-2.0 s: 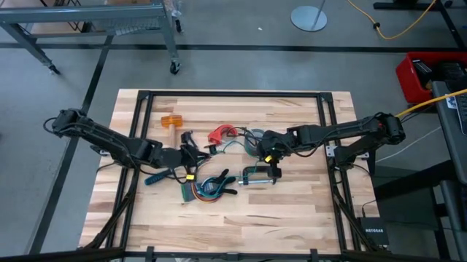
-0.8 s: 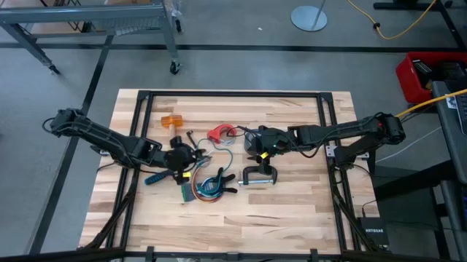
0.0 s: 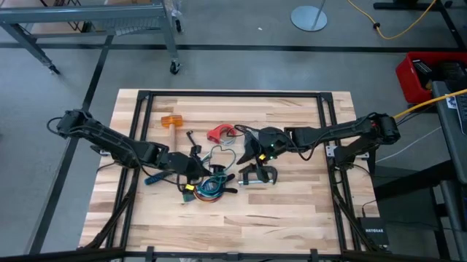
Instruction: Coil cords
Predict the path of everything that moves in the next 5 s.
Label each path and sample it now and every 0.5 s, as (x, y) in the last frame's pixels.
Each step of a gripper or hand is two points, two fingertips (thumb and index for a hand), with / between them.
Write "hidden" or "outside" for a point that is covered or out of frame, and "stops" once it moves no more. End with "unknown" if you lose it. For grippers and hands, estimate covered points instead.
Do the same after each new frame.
teal cord: (218, 170) (219, 174) (223, 179) (224, 179) (225, 180) (225, 180) (223, 179) (223, 175) (226, 170) (231, 166) (233, 166)
round black cord spool: (217, 170) (224, 171) (231, 177) (232, 178) (233, 178) (233, 178) (232, 176) (233, 160) (244, 137) (260, 128) (263, 130)
robot's left gripper: (212, 175)/(212, 175) (220, 177)/(220, 177) (228, 181)/(228, 181) (230, 181)/(230, 181) (231, 181)/(231, 181) (232, 181)/(232, 181) (232, 174)/(232, 176) (226, 155)/(226, 155) (228, 158)/(228, 159) (247, 161)/(248, 162) (252, 154)/(253, 159)
robot's right gripper: (239, 171)/(237, 164) (234, 172)/(233, 165) (233, 172)/(232, 165) (236, 174)/(236, 167) (236, 178)/(236, 171) (237, 178)/(237, 177) (236, 176)/(236, 176) (234, 162)/(234, 162) (250, 132)/(250, 132) (266, 124)/(266, 124) (269, 129)/(269, 129)

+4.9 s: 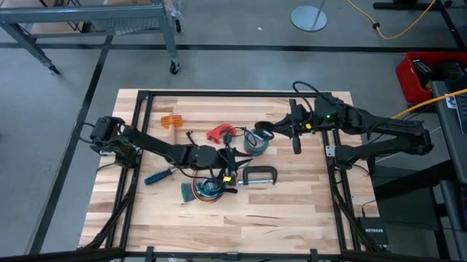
round black cord spool: (263, 130) (263, 131) (263, 132) (262, 132) (261, 131) (260, 133) (261, 137) (262, 141) (264, 145) (266, 148) (261, 146)
robot's left gripper: (252, 156)/(253, 158) (252, 147)/(253, 155) (252, 139)/(254, 146) (252, 137)/(254, 144) (252, 136)/(254, 143) (256, 138)/(258, 145) (257, 138)/(259, 143) (256, 139)/(256, 139) (250, 145)/(250, 145) (245, 135)/(245, 136) (242, 136)/(242, 136)
robot's right gripper: (268, 128)/(268, 128) (268, 129)/(268, 129) (267, 129)/(267, 129) (265, 129)/(265, 129) (264, 128)/(264, 128) (262, 128)/(262, 128) (262, 128)/(262, 128) (264, 135)/(264, 134) (268, 142)/(268, 141) (272, 144)/(272, 144) (266, 146)/(266, 146)

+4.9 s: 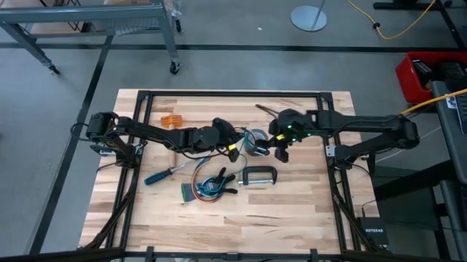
round black cord spool: (262, 147) (256, 142) (248, 137) (239, 132) (246, 135) (250, 137) (251, 142) (253, 148) (253, 148) (254, 147) (265, 150)
robot's left gripper: (244, 135)/(244, 135) (239, 135)/(239, 135) (247, 144)/(247, 144) (247, 151)/(247, 151) (240, 147)/(240, 147) (240, 147)/(240, 147) (239, 148)/(240, 150) (241, 154)/(242, 156) (246, 153)/(247, 159) (246, 155)/(247, 158) (244, 153)/(244, 154)
robot's right gripper: (267, 145)/(267, 145) (263, 147)/(263, 147) (254, 139)/(254, 139) (237, 127)/(237, 127) (244, 125)/(244, 125) (256, 136)/(256, 136) (255, 141)/(255, 141) (257, 146)/(257, 145) (257, 145)/(257, 145) (257, 145)/(257, 145) (269, 149)/(269, 149)

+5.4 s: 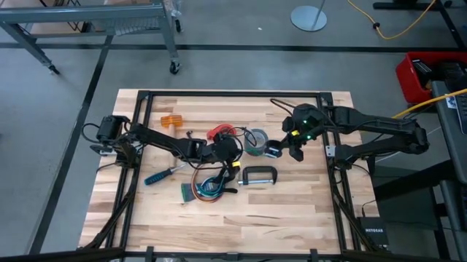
teal cord: (239, 164) (238, 163) (236, 161) (234, 161) (231, 160) (232, 163) (234, 165) (239, 164) (245, 162) (248, 163) (255, 166)
round black cord spool: (273, 149) (266, 147) (259, 145) (250, 138) (239, 129) (242, 138) (247, 145) (252, 143) (257, 140) (261, 137) (264, 135)
hand on the right: outside outside outside outside outside (26, 153)/(24, 159) (34, 144)/(32, 151) (49, 95)/(47, 102) (62, 40)/(62, 46) (71, 15)/(70, 21) (75, 20)/(73, 27)
robot's left gripper: (242, 151)/(242, 151) (243, 143)/(243, 143) (252, 139)/(252, 139) (255, 148)/(255, 148) (243, 153)/(243, 153) (240, 148)/(240, 149) (239, 149)/(241, 152) (239, 149)/(241, 153) (237, 146)/(239, 150) (236, 141)/(239, 145) (244, 138)/(246, 141)
robot's right gripper: (279, 148)/(279, 147) (280, 150)/(280, 150) (269, 144)/(269, 144) (252, 138)/(252, 137) (242, 127)/(242, 127) (246, 139)/(246, 139) (251, 145)/(251, 145) (256, 143)/(256, 143) (262, 137)/(262, 137) (267, 135)/(267, 135) (270, 134)/(270, 134)

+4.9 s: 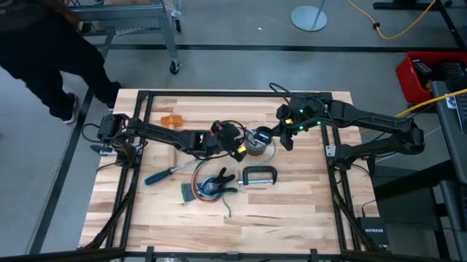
teal cord: (251, 165) (263, 167) (261, 163) (258, 159) (257, 158) (258, 159) (257, 159) (257, 159) (256, 161) (255, 161) (254, 158)
round black cord spool: (263, 135) (263, 134) (258, 132) (255, 130) (254, 130) (255, 133) (255, 133) (255, 134) (268, 143) (276, 149) (275, 149)
robot's left gripper: (241, 134)/(244, 137) (247, 155)/(249, 159) (256, 158)/(257, 163) (258, 160)/(259, 164) (257, 157)/(259, 161) (257, 156)/(258, 161) (259, 156)/(260, 161) (259, 159)/(259, 159) (246, 155)/(246, 155) (243, 149)/(243, 149) (243, 134)/(243, 134)
robot's right gripper: (269, 134)/(269, 134) (271, 133)/(271, 133) (262, 130)/(262, 130) (260, 128)/(260, 128) (259, 129)/(259, 129) (259, 131)/(259, 131) (258, 130)/(258, 130) (259, 132)/(259, 131) (274, 145)/(274, 145) (285, 146)/(285, 146) (285, 147)/(285, 147)

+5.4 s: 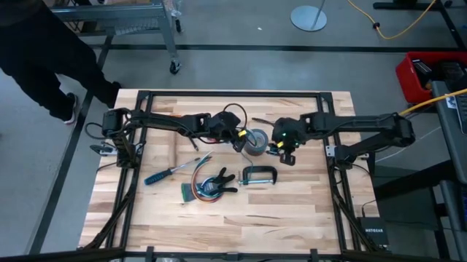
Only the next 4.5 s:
teal cord: (253, 155) (253, 154) (251, 155) (250, 158) (246, 164) (240, 164) (234, 160) (231, 157) (231, 158) (232, 168)
round black cord spool: (274, 149) (266, 149) (259, 149) (252, 152) (246, 152) (235, 149) (226, 147) (225, 148) (225, 150) (225, 158)
robot's left gripper: (245, 136)/(245, 136) (245, 137)/(245, 137) (249, 137)/(249, 137) (252, 152)/(252, 152) (250, 169)/(250, 169) (245, 174)/(245, 174) (235, 162)/(235, 162) (237, 156)/(237, 156) (236, 158)/(236, 158) (233, 169)/(233, 169)
robot's right gripper: (279, 147)/(279, 147) (275, 151)/(275, 151) (268, 153)/(268, 153) (259, 152)/(259, 152) (254, 148)/(254, 148) (243, 144)/(243, 144) (232, 145)/(232, 145) (230, 148)/(230, 148) (230, 152)/(230, 152) (230, 158)/(230, 157)

